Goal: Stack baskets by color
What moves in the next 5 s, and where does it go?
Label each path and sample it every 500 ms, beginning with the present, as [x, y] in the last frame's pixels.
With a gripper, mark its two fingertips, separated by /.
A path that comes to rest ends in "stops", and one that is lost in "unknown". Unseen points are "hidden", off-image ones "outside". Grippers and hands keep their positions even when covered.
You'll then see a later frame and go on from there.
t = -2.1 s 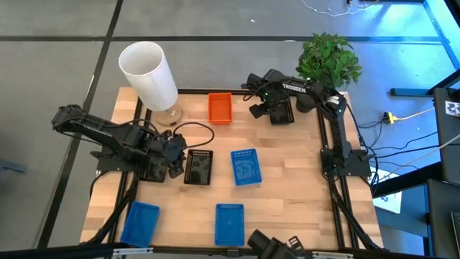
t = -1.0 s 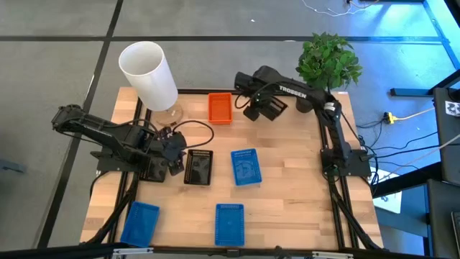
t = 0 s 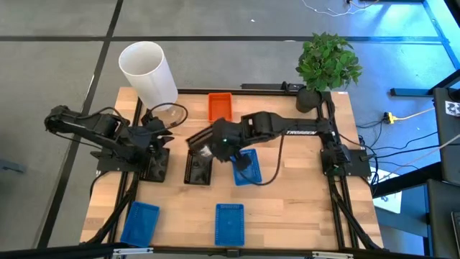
black plastic basket: [203, 143] [194, 158] [193, 162] [194, 164] stops
robot's left gripper: [173, 134]/[175, 138] [173, 137]/[174, 141] [168, 142]/[168, 146] [164, 139]/[164, 143] [164, 139]/[164, 143] [160, 148]/[162, 150] [157, 159]/[159, 160] [163, 164]/[166, 165] [164, 163]/[168, 164] stops
robot's right gripper: [219, 150]/[219, 150] [212, 163]/[211, 163] [205, 163]/[205, 163] [207, 164]/[205, 164] [207, 150]/[203, 149] [208, 136]/[206, 132] [217, 125]/[215, 119] [223, 123]/[222, 118] stops

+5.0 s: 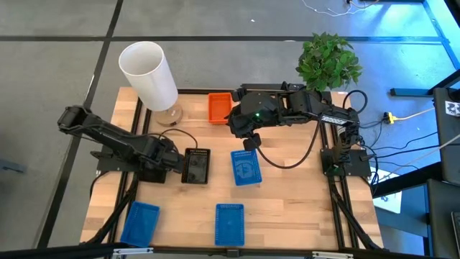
black plastic basket: [155, 165] [155, 166] [155, 164] [168, 159] [186, 162] [191, 165] stops
robot's left gripper: [167, 165]/[170, 166] [165, 166]/[169, 167] [168, 166]/[169, 166] [177, 160]/[177, 160] [199, 161]/[199, 161] [202, 167]/[203, 167] [202, 164]/[204, 165] [207, 163]/[207, 163] [204, 163]/[204, 163] [205, 163]/[205, 163] [191, 149]/[191, 149]
robot's right gripper: [227, 123]/[225, 118] [227, 123]/[225, 118] [227, 123]/[225, 118] [229, 124]/[227, 119] [233, 126]/[232, 121] [234, 126]/[232, 121] [234, 126]/[232, 121] [234, 125]/[232, 120] [234, 125]/[232, 120] [235, 126]/[234, 121] [239, 130]/[238, 125]

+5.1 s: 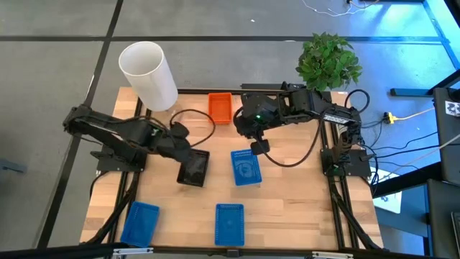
black plastic basket: [193, 168] [193, 168] [193, 168] [193, 168] [193, 168] [193, 168] [193, 168] [197, 167] [205, 163] [216, 149] [242, 120]
black plastic basket: [193, 168] [193, 168] [193, 168] [193, 168] [193, 168] [193, 168] [193, 168] [197, 167] [205, 164] [216, 150] [242, 120]
black plastic basket: [193, 167] [193, 167] [193, 167] [193, 167] [193, 167] [193, 167] [193, 167] [197, 166] [205, 162] [216, 148] [242, 119]
robot's left gripper: [189, 149]/[189, 149] [178, 147]/[178, 147] [165, 141]/[165, 141] [161, 141]/[161, 141] stops
robot's right gripper: [238, 130]/[237, 125] [226, 134]/[225, 124] [208, 145]/[208, 135] [201, 152]/[202, 143] [200, 152]/[201, 144] [200, 153]/[201, 145] [200, 156]/[202, 148] [201, 151]/[202, 150] [208, 149]/[208, 149] [219, 134]/[219, 133] [248, 105]/[248, 104]

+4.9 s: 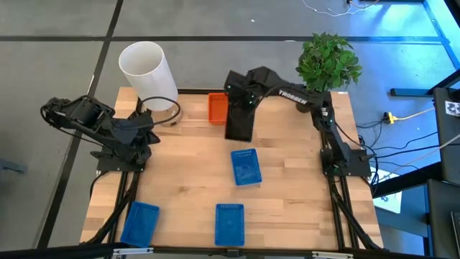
black plastic basket: [240, 122] [250, 106] [249, 103] [248, 105] stops
black plastic basket: [240, 123] [250, 107] [249, 103] [248, 106] stops
black plastic basket: [240, 122] [250, 105] [249, 102] [248, 105] stops
robot's left gripper: [161, 141]/[161, 141] [164, 141]/[164, 141] [164, 140]/[164, 140] [164, 139]/[164, 139] [164, 139]/[164, 139] [164, 140]/[164, 140] [157, 158]/[157, 158] [152, 160]/[152, 164] [151, 180]/[150, 185] [150, 204]/[149, 209] [150, 206]/[149, 212]
robot's right gripper: [245, 107]/[245, 107] [255, 89]/[255, 89] [251, 91]/[251, 90] [248, 95]/[248, 95] [250, 94]/[250, 93] [248, 90]/[248, 88] [239, 97]/[238, 95] [235, 110]/[234, 107] [241, 128]/[239, 125] [247, 134]/[245, 131] [247, 133]/[245, 130]

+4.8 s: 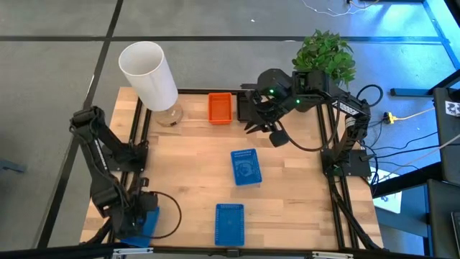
blue plastic basket: [140, 224] [140, 224] [140, 224] [140, 223] [144, 225] [153, 220] [163, 200] [168, 178] [184, 166] [190, 165] [192, 165]
robot's left gripper: [151, 205]/[150, 210] [150, 203]/[149, 209] [151, 204]/[151, 209] [153, 204]/[152, 209] [151, 208]/[151, 208] [162, 207]/[162, 207] [171, 183]/[171, 183] [179, 162]/[179, 162] [194, 154]/[194, 154] [197, 152]/[197, 152] [200, 151]/[199, 153]

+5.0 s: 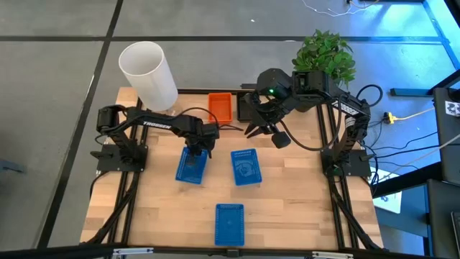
robot's left gripper: [200, 151]/[199, 153] [205, 145]/[204, 148] [204, 138]/[203, 142] [195, 147]/[194, 151] [186, 145]/[185, 149] [182, 142]/[181, 147] stops
robot's right gripper: [247, 138]/[246, 135] [247, 134]/[245, 131] [256, 134]/[255, 132] [258, 137]/[259, 135] [253, 152]/[255, 151] [246, 152]/[247, 152] [248, 155]/[251, 153] [254, 160]/[258, 158] [253, 159]/[257, 157] [254, 160]/[258, 158] [248, 159]/[250, 158]

